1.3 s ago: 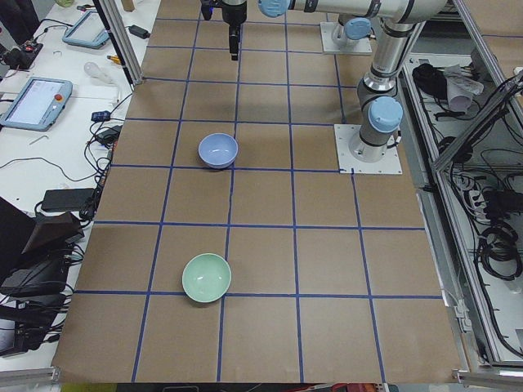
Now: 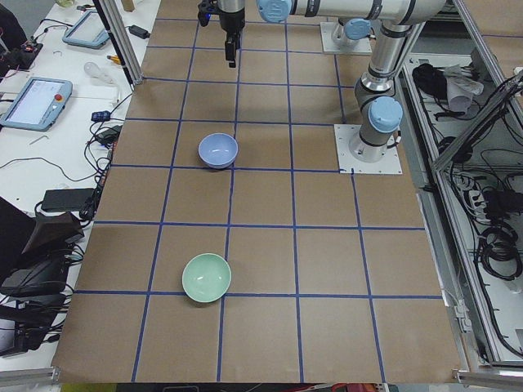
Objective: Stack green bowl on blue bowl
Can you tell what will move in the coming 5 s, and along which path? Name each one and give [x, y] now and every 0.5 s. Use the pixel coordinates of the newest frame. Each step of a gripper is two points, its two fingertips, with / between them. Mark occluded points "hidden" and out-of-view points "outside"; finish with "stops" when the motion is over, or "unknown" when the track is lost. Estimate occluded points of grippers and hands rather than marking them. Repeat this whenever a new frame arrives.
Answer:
green bowl: [206, 278] [206, 278] [206, 278] [206, 278] [206, 278] [206, 278] [206, 278] [205, 279] [201, 269] [192, 235] [189, 186]
black robot gripper: [232, 68]/[230, 60] [228, 135]/[241, 127] [223, 202]/[252, 193] [217, 249]/[254, 243] [211, 275]/[246, 274] [210, 283]/[243, 284] [215, 285]/[239, 285] [220, 285]/[232, 286] [221, 274]/[226, 275] [215, 239]/[219, 239] [211, 190]/[214, 191]

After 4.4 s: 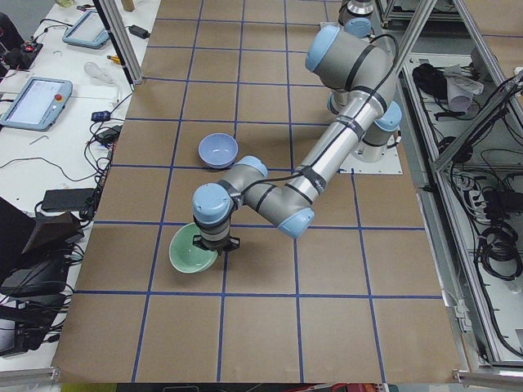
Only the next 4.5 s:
green bowl: [193, 248] [190, 200] [186, 151] [194, 140] [206, 141] [214, 147] stops
black robot gripper: [216, 252]/[220, 253] [212, 204]/[215, 205] [208, 155]/[211, 156] [214, 144]/[218, 144] [224, 145]/[228, 145] [220, 145]/[235, 146] [225, 125]/[242, 119] [230, 102]/[249, 89] [237, 80]/[247, 70] [242, 65]/[243, 59]

